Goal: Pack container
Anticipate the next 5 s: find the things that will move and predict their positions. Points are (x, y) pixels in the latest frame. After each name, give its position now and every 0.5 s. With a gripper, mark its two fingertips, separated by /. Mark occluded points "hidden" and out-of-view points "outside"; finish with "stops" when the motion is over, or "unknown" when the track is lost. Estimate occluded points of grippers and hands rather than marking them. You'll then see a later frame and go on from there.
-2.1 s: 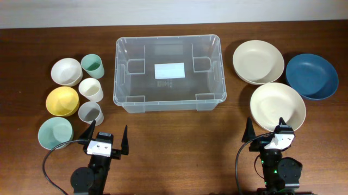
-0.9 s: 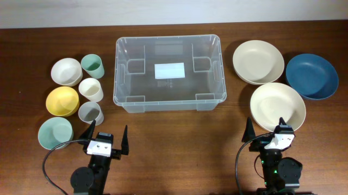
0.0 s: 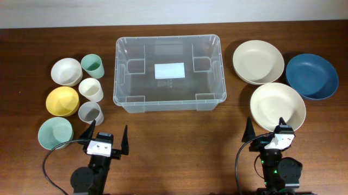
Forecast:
robot's right gripper: (249, 118)/(278, 118) (248, 114)/(278, 112) (275, 104)/(310, 109) (287, 90)/(311, 106) (298, 100)/(309, 122) (295, 117)/(302, 141) (293, 116)/(300, 140) (290, 115)/(297, 134) (292, 115)/(297, 130) (290, 118)/(294, 131) (289, 122)/(290, 128)

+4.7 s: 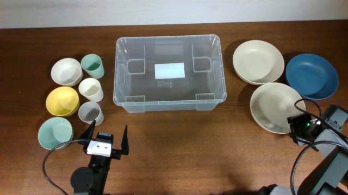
large cream bowl: (278, 108) (276, 106) (275, 108) (277, 103) (279, 70) (224, 46) (170, 45) (154, 56) (151, 65) (152, 69) (152, 71)
robot's right gripper: (290, 119)/(293, 129) (287, 126)/(288, 128) (282, 132)/(282, 132) (282, 126)/(282, 126) (300, 98)/(300, 98) (232, 57)/(232, 57) (183, 63)/(184, 63) (174, 70)/(174, 70) (171, 76)/(172, 77) (171, 78)/(173, 79) (170, 79)/(172, 80)

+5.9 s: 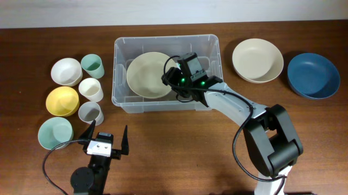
large beige bowl: (258, 61) (258, 61) (258, 61) (258, 61) (258, 61) (257, 60) (257, 60) (257, 60) (254, 57) (248, 58) (256, 40)
robot's right gripper: (162, 77)/(174, 85) (158, 74)/(176, 84) (224, 33)/(243, 51) (265, 51)/(277, 73) (259, 60)/(269, 82) (257, 64)/(267, 85) (255, 70)/(262, 84) (256, 72)/(260, 82) (257, 75)/(259, 79) (258, 77)/(258, 77) (270, 57)/(270, 58)

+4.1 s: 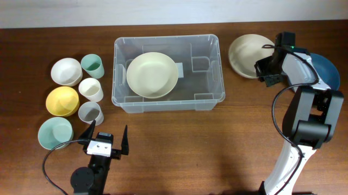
large beige bowl: (253, 56) (247, 58) (258, 35) (211, 30) (167, 42) (151, 62) (150, 68) (150, 71) (151, 72) stops
robot's right gripper: (258, 77)/(259, 77) (258, 77)/(258, 77) (274, 50)/(274, 50) (257, 30)/(257, 30) (188, 55)/(188, 55) (175, 72)/(175, 72) (174, 74)/(174, 74) (172, 73)/(176, 75) (169, 71)/(178, 77) (192, 43)/(213, 55) (321, 56)/(330, 84)

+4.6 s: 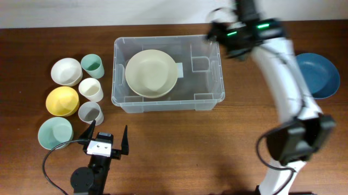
large blue bowl: (314, 76) (314, 76) (314, 76) (314, 76) (314, 76) (314, 76) (312, 74) (304, 53) (295, 27) (201, 30) (156, 56)
robot's right gripper: (218, 34)/(240, 49) (330, 64)/(337, 92) (318, 79)/(324, 104) (312, 83)/(319, 107) (311, 83)/(317, 107) (308, 86)/(314, 109) (311, 93)/(312, 98) (308, 92)/(308, 92) (302, 47)/(302, 47) (212, 45)/(212, 45) (173, 66)/(173, 66)

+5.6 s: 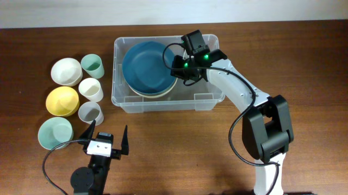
robot's right gripper: (174, 72)/(174, 72) (173, 72)/(175, 72) (175, 75)/(175, 75) (167, 73)/(182, 77) (169, 60)/(186, 64) (275, 21)/(297, 40) (332, 58)/outside (328, 75)/(346, 98) stops

